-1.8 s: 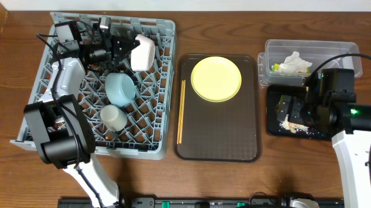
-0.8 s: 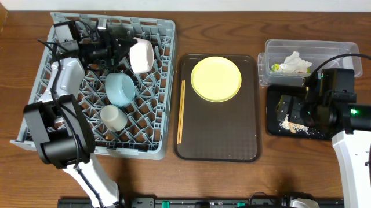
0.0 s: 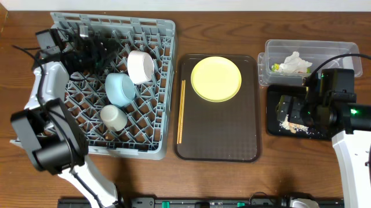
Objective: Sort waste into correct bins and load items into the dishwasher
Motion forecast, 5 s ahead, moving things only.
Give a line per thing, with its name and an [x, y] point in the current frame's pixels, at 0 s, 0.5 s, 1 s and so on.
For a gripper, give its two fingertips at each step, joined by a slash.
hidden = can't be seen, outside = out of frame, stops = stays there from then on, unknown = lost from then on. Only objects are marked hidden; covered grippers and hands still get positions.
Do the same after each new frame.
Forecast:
robot's left gripper: [115, 52]/[119, 44] [135, 61]/[154, 56] [169, 100]/[193, 100] [179, 115]/[199, 115] [180, 120]/[199, 120] [181, 117]/[199, 119] [186, 118]/[205, 120] [183, 116]/[202, 119] [183, 117]/[202, 120] [185, 118]/[203, 121] [192, 121]/[199, 123]

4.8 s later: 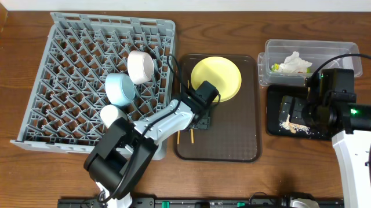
wooden chopstick: [190, 112] [183, 104] [175, 95] [168, 87] [161, 97] stops
wooden chopstick: [180, 112] [180, 112] [180, 112] [180, 112] [180, 112] [180, 112] [180, 112] [182, 112] [182, 114] [171, 97] [160, 96]
yellow plate: [216, 79] [221, 79] [226, 79] stops
robot's left gripper: [186, 120]/[204, 123] [195, 122]/[196, 122] [185, 114]/[185, 114] [166, 99]/[166, 99] [154, 100]/[163, 102] [170, 97]/[182, 100] [180, 108]/[192, 109] [178, 112]/[190, 113] [183, 114]/[184, 114] [175, 97]/[175, 97] [153, 91]/[161, 92]

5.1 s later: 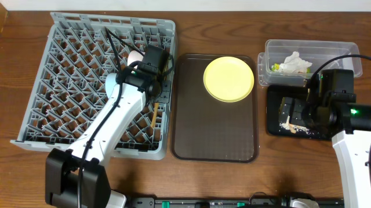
yellow plate: [228, 79] [228, 79] [228, 79] [227, 80] [215, 84] [197, 90] [179, 69] [172, 67] [169, 69] [165, 71] [165, 71]
robot's left gripper: [153, 91]/[162, 93] [173, 70]/[189, 75] [222, 86]/[235, 97] [227, 95]/[238, 107] [225, 108]/[226, 109] [223, 107]/[223, 107] [195, 68]/[196, 68] [171, 50]/[172, 50] [169, 53]/[171, 53] [146, 66]/[163, 64] [113, 108]/[139, 104]
robot's right gripper: [280, 111]/[311, 119] [280, 111]/[311, 119] [280, 111]/[312, 119] [280, 111]/[312, 119] [280, 111]/[312, 119] [280, 111]/[311, 119] [280, 112]/[312, 119] [280, 112]/[311, 119] [280, 112]/[312, 119] [280, 103]/[311, 111] [266, 102]/[295, 103]

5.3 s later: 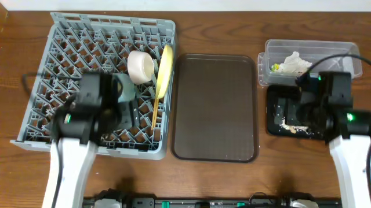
robot's left gripper: [109, 116]/[136, 113] [95, 130]/[129, 131] [94, 131]/[128, 132] [94, 131]/[128, 133] [94, 131]/[128, 133] [94, 131]/[128, 133] [94, 131]/[128, 133] [93, 132]/[127, 132] [101, 121]/[131, 121] [103, 115]/[132, 114] [106, 118]/[134, 118]
robot's right gripper: [273, 109]/[303, 112] [283, 132]/[318, 132] [279, 148]/[313, 149] [275, 135]/[310, 131] [271, 116]/[305, 111] [267, 120]/[298, 117] stops

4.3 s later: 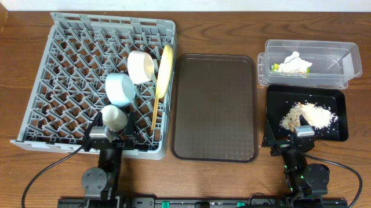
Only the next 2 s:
robot's left gripper: [101, 112]/[131, 112] [106, 118]/[134, 118] stops

